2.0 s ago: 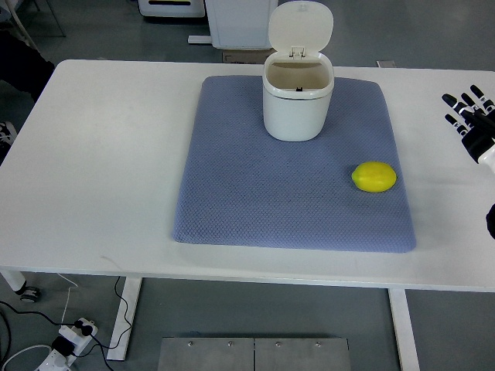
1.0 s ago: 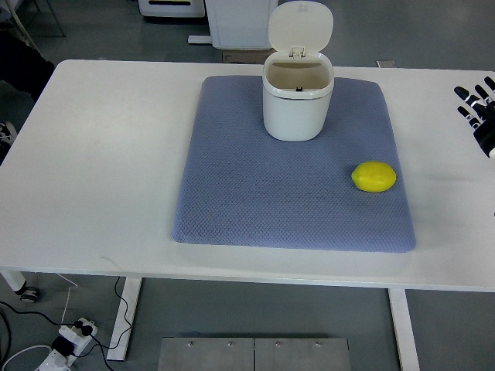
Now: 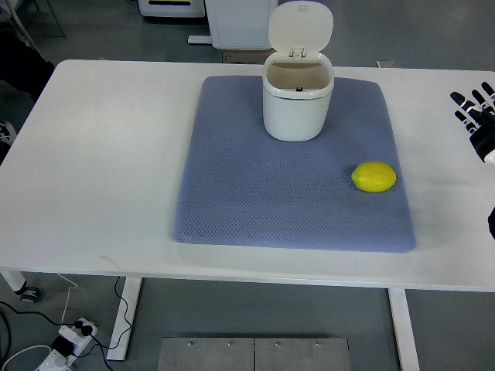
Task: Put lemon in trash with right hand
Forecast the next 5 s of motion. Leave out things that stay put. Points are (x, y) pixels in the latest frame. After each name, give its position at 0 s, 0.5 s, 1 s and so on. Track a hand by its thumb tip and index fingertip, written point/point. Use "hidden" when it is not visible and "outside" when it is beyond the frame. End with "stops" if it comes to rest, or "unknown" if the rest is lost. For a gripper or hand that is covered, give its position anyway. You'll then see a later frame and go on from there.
black and white robot hand: (452, 94)/(483, 83) (444, 101)/(476, 79) (436, 112)/(471, 69) (410, 144)/(433, 85) (387, 177)/(395, 113) (385, 176)/(379, 110) (390, 178)/(374, 112) (396, 183)/(372, 121) (395, 184)/(367, 124) (387, 191)/(357, 133) (380, 195)/(351, 144)

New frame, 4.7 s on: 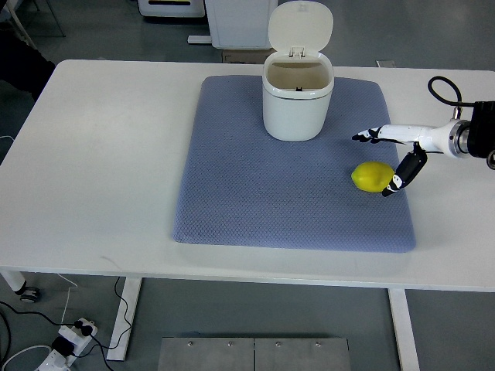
yellow lemon: (374, 177) (374, 177) (374, 177) (372, 178) (370, 179) (375, 167) (390, 129) (394, 83) (364, 57) (329, 48) (311, 49)
black and white robot hand: (383, 195)/(353, 138) (378, 195)/(350, 148) (373, 195)/(347, 157) (369, 194)/(348, 165) (366, 192)/(350, 171) (370, 181)/(355, 159) (385, 143)/(369, 120) (386, 98)/(372, 72) (355, 71)/(344, 45) (318, 61)/(310, 35) (300, 62)/(293, 35)

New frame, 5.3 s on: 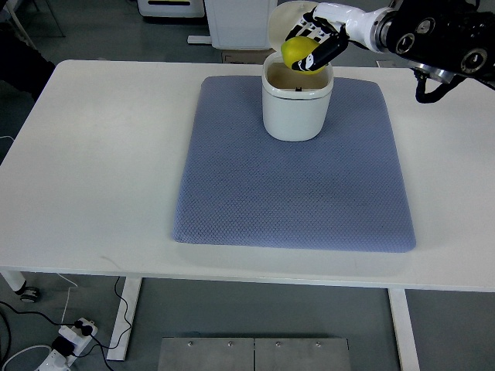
black and white robot hand: (292, 67)/(286, 40) (290, 67)/(285, 41) (293, 70)/(292, 29) (297, 74)/(300, 14) (308, 82)/(311, 17) (321, 95)/(323, 31) (352, 92)/(354, 28) (371, 75)/(385, 16) (392, 56)/(426, 16) (401, 59)/(444, 37) (391, 70)/(434, 60)

